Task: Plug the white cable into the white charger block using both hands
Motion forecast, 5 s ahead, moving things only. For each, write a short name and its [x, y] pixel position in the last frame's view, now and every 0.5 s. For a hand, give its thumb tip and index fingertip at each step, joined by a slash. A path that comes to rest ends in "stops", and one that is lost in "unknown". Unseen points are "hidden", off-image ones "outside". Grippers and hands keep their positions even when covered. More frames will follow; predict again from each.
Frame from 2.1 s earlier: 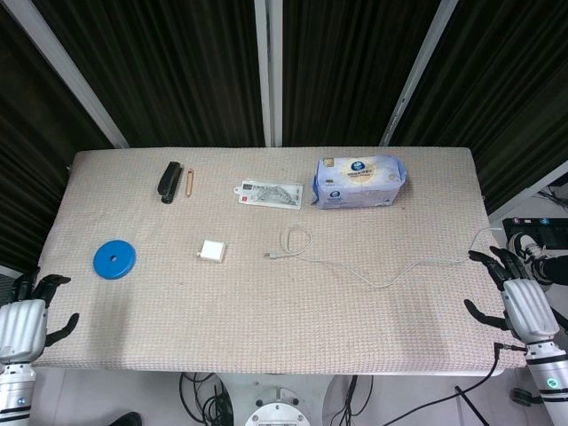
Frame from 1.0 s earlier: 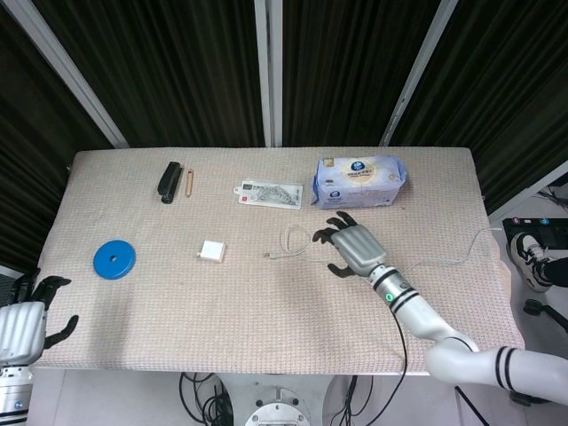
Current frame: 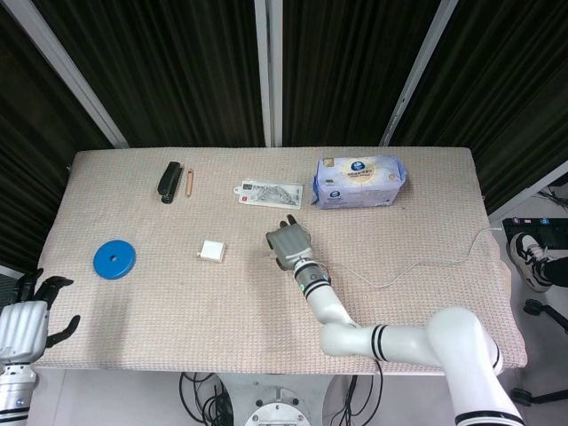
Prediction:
white USB cable: [357, 274] [357, 274] [357, 274] [357, 274] [357, 274] [358, 276] [365, 280] [376, 270] stops
left hand: [78, 316]/[73, 281] [78, 317]/[72, 282] [77, 317]/[72, 282] [77, 317]/[72, 282] [77, 318]/[71, 283] [81, 312]/[76, 279] [130, 286]/[134, 251] [184, 267]/[192, 236] [203, 261]/[211, 237] [208, 261]/[214, 239] [211, 257]/[215, 235]
right hand: [276, 260]/[271, 248] [275, 259]/[272, 251] [275, 259]/[271, 252] [274, 260]/[271, 253] [274, 260]/[271, 253] [277, 258]/[273, 250] [293, 248]/[288, 240] [311, 241]/[307, 233] [315, 239]/[311, 231] [317, 239]/[313, 232] [315, 243]/[311, 236]

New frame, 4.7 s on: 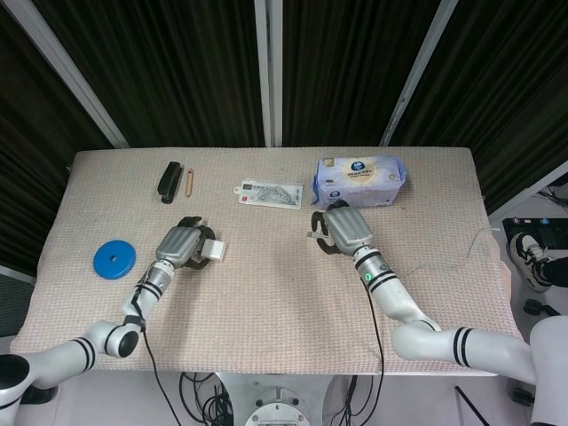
white charger block: [213, 250] [217, 243] [220, 238] [227, 237] [233, 240] stops
white USB cable: [380, 269] [376, 271] [367, 278] [355, 277] [349, 272] [348, 272] [347, 272] stops
left hand: [209, 260]/[214, 240] [213, 254]/[216, 233] [217, 250]/[220, 228] [223, 249]/[226, 227] [229, 251]/[233, 228] stops
right hand: [318, 239]/[314, 232] [313, 246]/[309, 239] [294, 250]/[290, 242] [272, 248]/[268, 240] [261, 246]/[257, 238] [258, 247]/[255, 239] [257, 246]/[254, 238] [256, 246]/[252, 238] [254, 246]/[251, 238] stops

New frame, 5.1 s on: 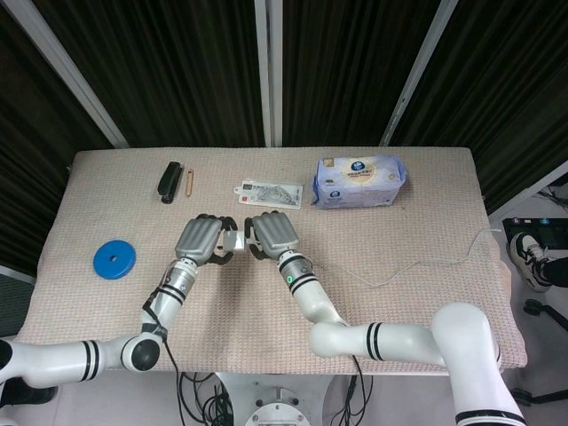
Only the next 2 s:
white charger block: [233, 241] [232, 240] [225, 238] [213, 243] [222, 246]
left hand: [232, 253]/[236, 230] [232, 252]/[236, 229] [224, 249]/[228, 227] [210, 256]/[217, 228] [175, 241]/[178, 209]
right hand: [250, 246]/[248, 238] [251, 248]/[246, 237] [260, 244]/[248, 216] [303, 235]/[290, 189] [359, 237]/[352, 189]

